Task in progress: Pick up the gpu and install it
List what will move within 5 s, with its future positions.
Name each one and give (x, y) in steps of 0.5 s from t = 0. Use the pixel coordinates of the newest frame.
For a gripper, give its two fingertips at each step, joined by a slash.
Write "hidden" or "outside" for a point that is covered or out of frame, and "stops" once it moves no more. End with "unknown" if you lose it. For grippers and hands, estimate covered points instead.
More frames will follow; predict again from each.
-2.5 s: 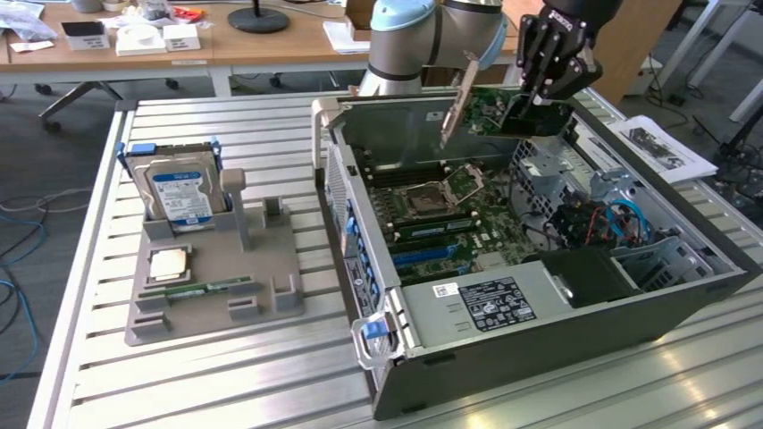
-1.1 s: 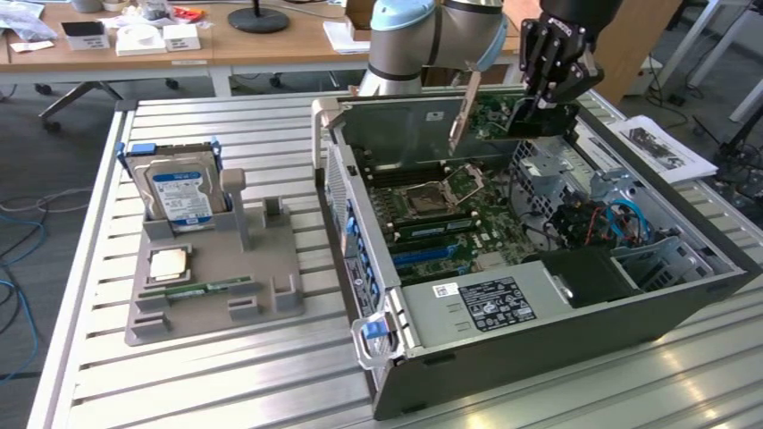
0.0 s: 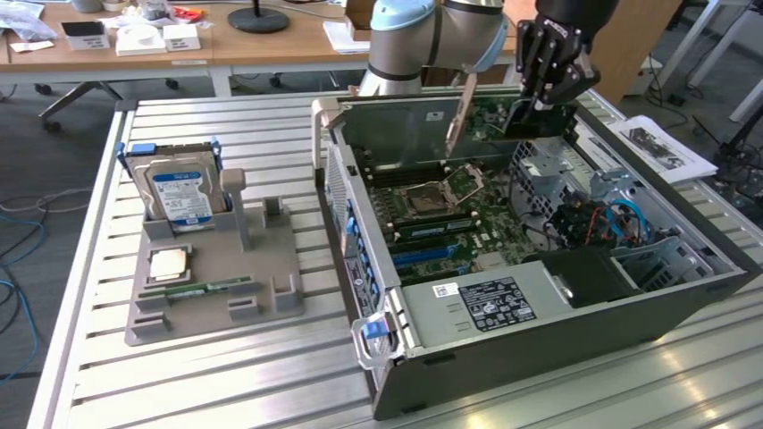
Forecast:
green graphics card: (511, 118) (510, 122) (508, 126) (506, 130) (503, 136) (499, 143) (495, 150) (491, 156) (488, 161) (484, 167) (481, 173)
gripper: (523, 113)/(530, 121) (523, 116)/(529, 124) (522, 119)/(528, 127) (519, 125)/(526, 133) (515, 132)/(521, 141) (510, 139)/(516, 148) (507, 145)/(513, 154) (502, 151)/(508, 160) (499, 157)/(505, 165) (495, 162)/(501, 171) (491, 168)/(497, 177)

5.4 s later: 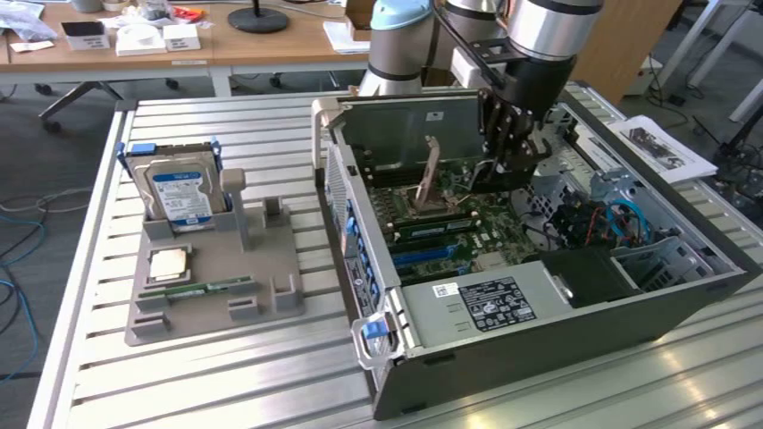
green graphics card: (478, 178) (475, 182) (473, 185) (472, 187) (471, 188) (467, 194) (463, 199) (460, 204) (457, 207) (454, 210) (451, 214)
gripper: (488, 171)/(493, 180) (484, 175)/(490, 184) (482, 178)/(488, 187) (483, 181)/(488, 190) (482, 183)/(488, 192) (479, 188)/(485, 197) (476, 193)/(482, 202) (473, 198)/(478, 207) (469, 203)/(475, 212) (466, 207)/(471, 216) (463, 209)/(469, 218)

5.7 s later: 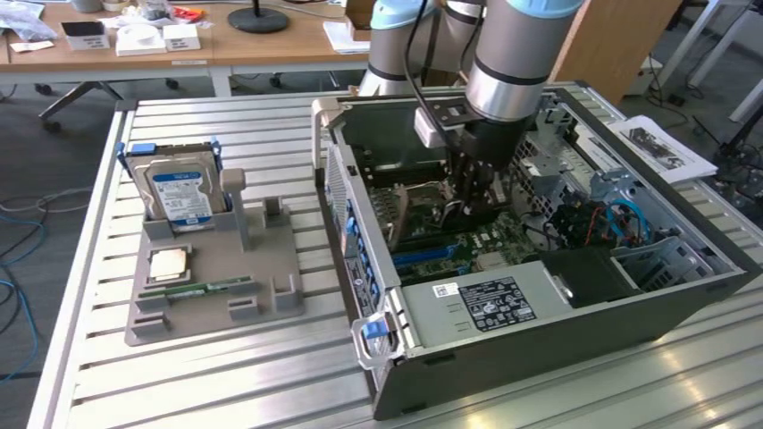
green graphics card: (447, 218) (445, 220) (444, 222) (442, 224) (440, 226) (438, 228) (437, 232) (436, 232) stops
gripper: (458, 210)/(463, 219) (455, 213)/(460, 222) (454, 215)/(459, 224) (452, 217)/(457, 227) (450, 219)/(455, 228) (448, 221)/(453, 230) (445, 224)/(450, 233) stops

